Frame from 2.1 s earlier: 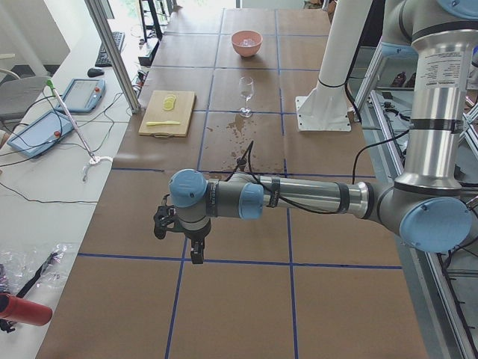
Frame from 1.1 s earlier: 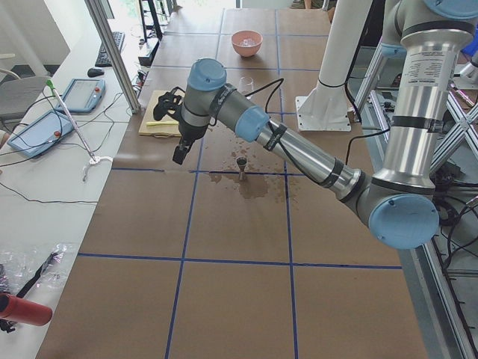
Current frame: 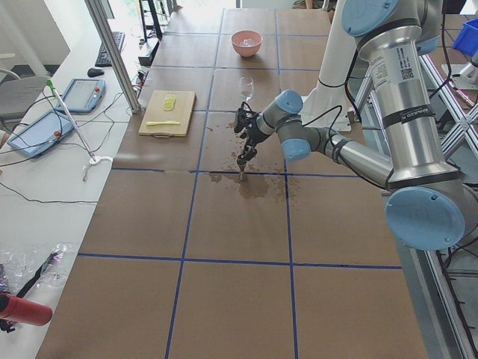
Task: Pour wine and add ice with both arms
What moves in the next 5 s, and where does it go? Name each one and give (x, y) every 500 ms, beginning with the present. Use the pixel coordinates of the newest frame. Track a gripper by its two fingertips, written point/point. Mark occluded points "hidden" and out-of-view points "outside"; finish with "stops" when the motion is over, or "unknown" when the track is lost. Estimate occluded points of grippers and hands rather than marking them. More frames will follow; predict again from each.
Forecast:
steel jigger: (242, 168) (242, 168) (242, 168) (242, 168) (242, 168) (242, 168) (242, 168) (242, 168) (241, 166) (238, 155) (233, 141)
robot's left gripper: (239, 158)/(241, 139) (254, 164)/(254, 147) (259, 171)/(259, 156) (251, 177)/(250, 163) (245, 177)/(244, 163) (243, 178)/(242, 164) (241, 179)/(240, 167) (240, 179)/(239, 169) (239, 175)/(239, 171) (238, 163)/(238, 159) (232, 153)/(232, 150)

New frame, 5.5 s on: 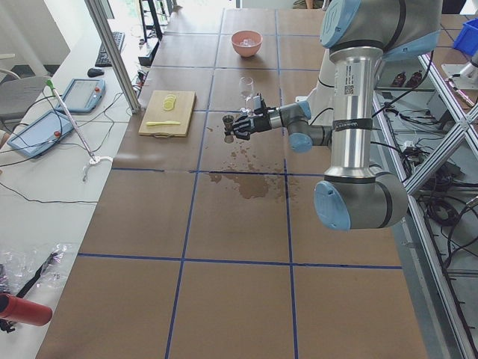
steel jigger: (229, 129) (225, 115) (224, 103) (225, 92) (228, 84) (232, 79) (236, 73) (238, 76) stops
robot's left gripper: (226, 137)/(226, 133) (221, 120)/(221, 117) (220, 110)/(221, 107) (221, 98)/(222, 96) (226, 84)/(227, 82) (231, 78)/(233, 76) (233, 79)/(235, 77) (235, 81)/(237, 80) stops
robot's right gripper: (231, 4)/(233, 0) (233, 8)/(235, 4) (237, 16)/(241, 12) (241, 27)/(246, 22) (244, 32)/(249, 27) stops

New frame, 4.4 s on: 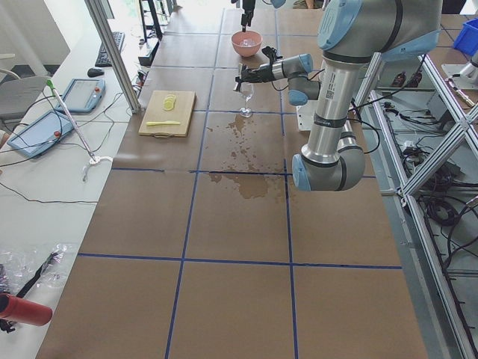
steel jigger: (240, 78) (239, 77) (239, 77) (239, 77) (239, 76) (239, 76) (239, 77) (238, 78) (236, 79) (235, 83) (233, 88)
robot's left gripper: (236, 81)/(238, 82) (236, 81)/(238, 83) (235, 81)/(237, 83) (234, 79)/(236, 82) (233, 78)/(234, 82) (233, 78)/(235, 81) (234, 79)/(236, 81) (234, 79)/(236, 80) (232, 82)/(234, 82) (231, 88)/(233, 86) (230, 92)/(232, 91)
robot's right gripper: (245, 35)/(250, 30) (245, 36)/(250, 30) (245, 36)/(250, 31) (246, 36)/(250, 31) (246, 36)/(250, 31) (246, 36)/(250, 31) (246, 37)/(250, 31) (246, 40)/(250, 33) (246, 43)/(252, 36) (246, 46)/(252, 39) (243, 47)/(249, 40)

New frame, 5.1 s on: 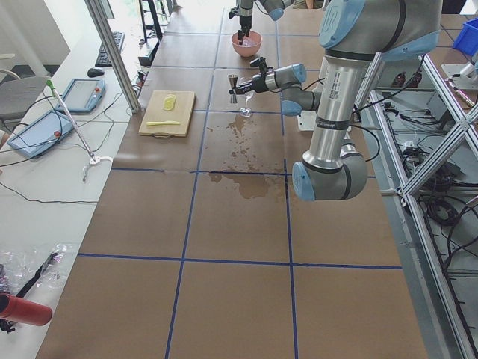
steel jigger: (233, 89) (233, 90) (232, 91) (232, 93) (233, 96) (233, 99) (233, 106) (234, 124) (234, 138) (232, 146) (231, 154)
clear ice cube: (244, 44) (244, 44) (244, 44) (244, 43) (244, 41) (243, 38) (242, 35) (237, 31) (233, 27) stops
robot's left gripper: (230, 93)/(232, 91) (229, 95)/(231, 94) (229, 96)/(231, 95) (229, 97)/(231, 95) (229, 97)/(231, 96) (229, 98)/(231, 97) (230, 109)/(232, 107) (235, 128)/(236, 125) (231, 145)/(231, 142) (229, 159)/(229, 155) (228, 169)/(228, 165)
robot's right gripper: (243, 47)/(249, 40) (242, 48)/(248, 41) (244, 48)/(249, 42) (246, 48)/(250, 44) (248, 46)/(249, 45) (247, 44)/(248, 42) (244, 37)/(245, 36) (240, 32)/(241, 31) (235, 30)/(236, 29) (230, 28)/(231, 28) (230, 28)/(231, 28)

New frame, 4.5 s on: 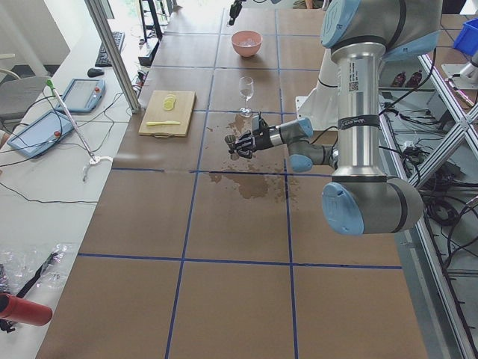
steel jigger: (232, 147) (231, 154) (231, 162) (230, 168) stops
clear ice cube: (229, 26) (230, 27) (230, 28) (230, 29) (231, 30) (231, 32) (232, 34) (233, 36) (234, 40) (236, 45) (240, 56)
robot's left gripper: (229, 159)/(229, 155) (228, 169)/(228, 165) (228, 172)/(228, 168) (228, 173)/(228, 170) (228, 174)/(228, 170) (228, 175)/(228, 169) (229, 175)/(229, 164) (232, 172)/(234, 157) (237, 179)/(239, 165) (241, 174)/(245, 160) (238, 168)/(244, 154)
robot's right gripper: (230, 28)/(231, 28) (230, 28)/(231, 28) (230, 29)/(231, 30) (231, 32)/(232, 32) (232, 33)/(232, 33) (232, 34)/(233, 35) (233, 37)/(234, 37) (234, 39)/(235, 39) (234, 40)/(235, 40) (237, 46)/(237, 47) (242, 61)/(243, 61)

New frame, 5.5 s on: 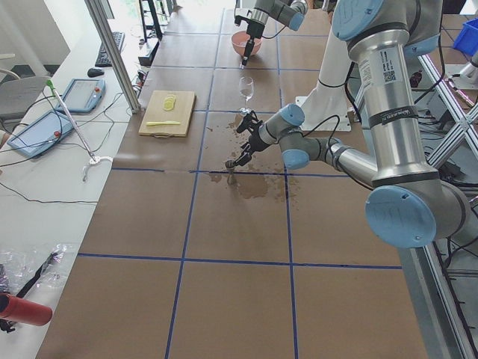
clear ice cube: (243, 67) (245, 70) (246, 73) (247, 84) (246, 93) stops
robot's left gripper: (234, 162)/(242, 148) (233, 159)/(241, 145) (232, 158)/(241, 144) (233, 155)/(242, 141) (229, 155)/(238, 141) (216, 155)/(226, 139) (193, 170)/(205, 153) (178, 201)/(191, 181) (182, 237)/(193, 211) (191, 258)/(198, 231) (195, 262)/(198, 234)
robot's right gripper: (245, 72)/(245, 71) (248, 76)/(248, 76) (248, 77)/(249, 77) (248, 75)/(250, 74) (244, 70)/(246, 69) (234, 62)/(236, 57) (223, 48)/(222, 39) (220, 30)/(218, 21) (226, 14)/(224, 8) (229, 13)/(228, 8) (231, 13)/(231, 8)

